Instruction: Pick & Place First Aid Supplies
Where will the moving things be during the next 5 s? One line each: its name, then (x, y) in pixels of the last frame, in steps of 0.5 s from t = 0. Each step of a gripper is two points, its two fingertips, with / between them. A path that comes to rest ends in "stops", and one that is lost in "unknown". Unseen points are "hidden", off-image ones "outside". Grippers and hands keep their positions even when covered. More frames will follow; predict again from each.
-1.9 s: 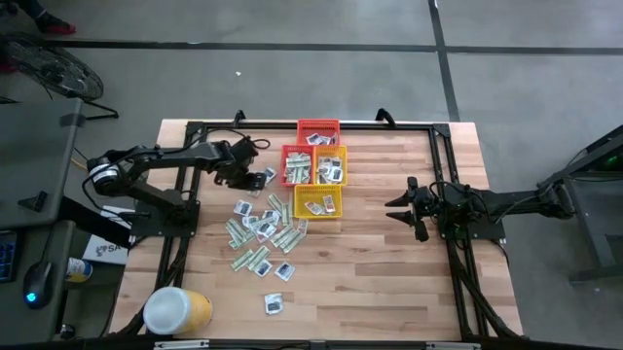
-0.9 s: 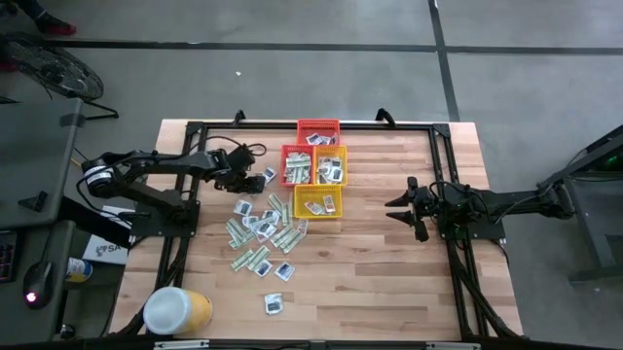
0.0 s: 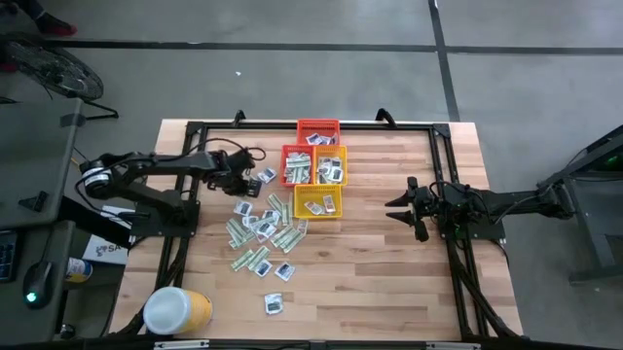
wrapped bandage strip: (255, 179) (257, 176) (277, 163) (299, 160) stops
robot's left gripper: (245, 192)/(246, 192) (249, 190)/(250, 190) (270, 171)/(270, 171) (292, 168)/(292, 169) (292, 171)/(296, 171) (283, 169)/(291, 171) (253, 171)/(261, 174) (245, 185)/(253, 187) (245, 184)/(253, 186) (246, 187)/(254, 188) (244, 193)/(252, 192)

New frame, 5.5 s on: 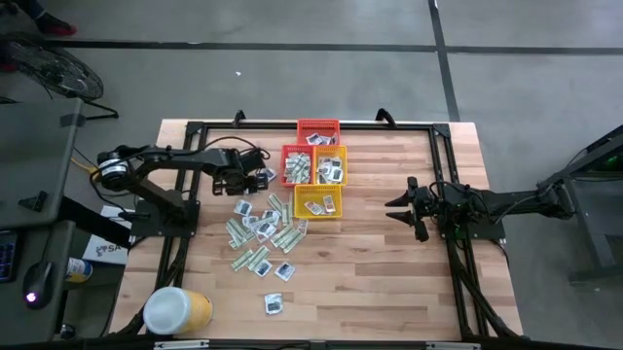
square white wipe packet: (253, 187) (254, 186) (254, 185) (255, 184) (253, 185) (253, 184) (256, 177) hidden hidden (328, 168) (326, 168)
robot's left gripper: (246, 192)/(254, 191) (246, 187)/(254, 185) (248, 185)/(255, 183) (246, 187)/(252, 186) (248, 187)/(248, 187) (245, 183)/(245, 183) (263, 167)/(263, 167) (302, 160)/(302, 160) (324, 162)/(324, 162) (323, 162)/(326, 164) (299, 159)/(305, 163)

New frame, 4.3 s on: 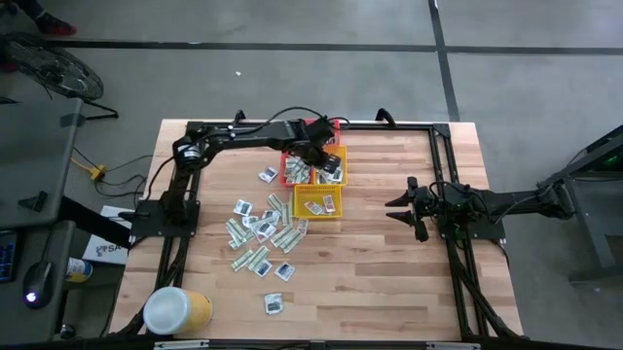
robot's left gripper: (324, 163)/(325, 164) (315, 162)/(320, 165) (277, 165)/(283, 169) (258, 175)/(265, 178) (258, 169)/(264, 171) (256, 171)/(264, 172) (256, 179)/(268, 179) (261, 177)/(272, 175) (261, 177)/(266, 177) (262, 177)/(262, 177) (257, 173)/(257, 173)

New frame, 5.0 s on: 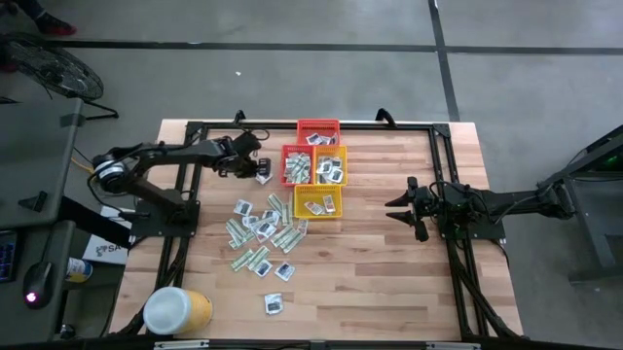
square white wipe packet: (264, 176) (270, 164) (291, 153) (316, 156) (330, 161) (327, 166) stops
robot's left gripper: (257, 173)/(257, 173) (260, 163)/(260, 163) (280, 148)/(280, 148) (309, 152)/(309, 152) (322, 157)/(322, 157) (319, 158)/(323, 159) (299, 162)/(305, 165) (252, 194)/(258, 197) (235, 200)/(240, 204) (236, 202)/(241, 205) (235, 206)/(238, 208)

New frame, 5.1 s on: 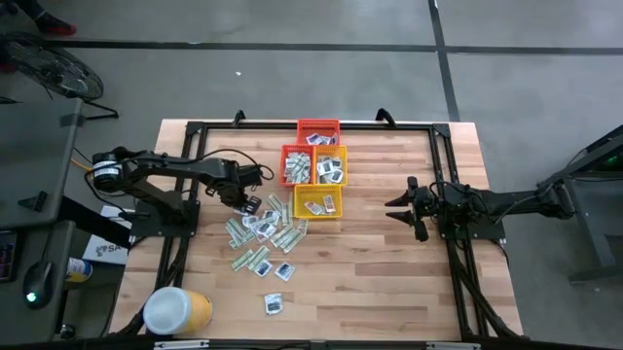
square white wipe packet: (242, 207) (250, 202) (264, 191) hidden hidden hidden hidden (324, 170) stops
robot's left gripper: (236, 207)/(237, 207) (247, 198)/(247, 198) (267, 180)/(267, 180) (295, 171)/(295, 171) (319, 165)/(319, 165) (321, 165)/(322, 166) (313, 163)/(318, 166) (286, 174)/(290, 178) (269, 195)/(274, 197) (257, 199)/(268, 199) (264, 199)/(274, 196)

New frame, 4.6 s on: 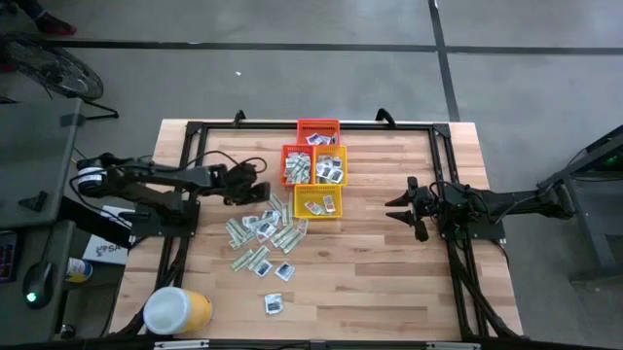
wrapped bandage strip: (276, 204) (276, 204) (276, 204) (277, 204) (278, 205) (274, 206) (269, 200) (275, 183) (286, 171) (293, 170) (291, 170)
robot's left gripper: (259, 199)/(270, 198) (265, 200)/(275, 196) (270, 202)/(280, 200) (270, 203)/(277, 202) (272, 202)/(273, 202) (267, 202)/(267, 202) (263, 191)/(263, 191) (266, 166)/(266, 166) (283, 156)/(283, 156) (290, 157)/(290, 157) (285, 158)/(288, 160)

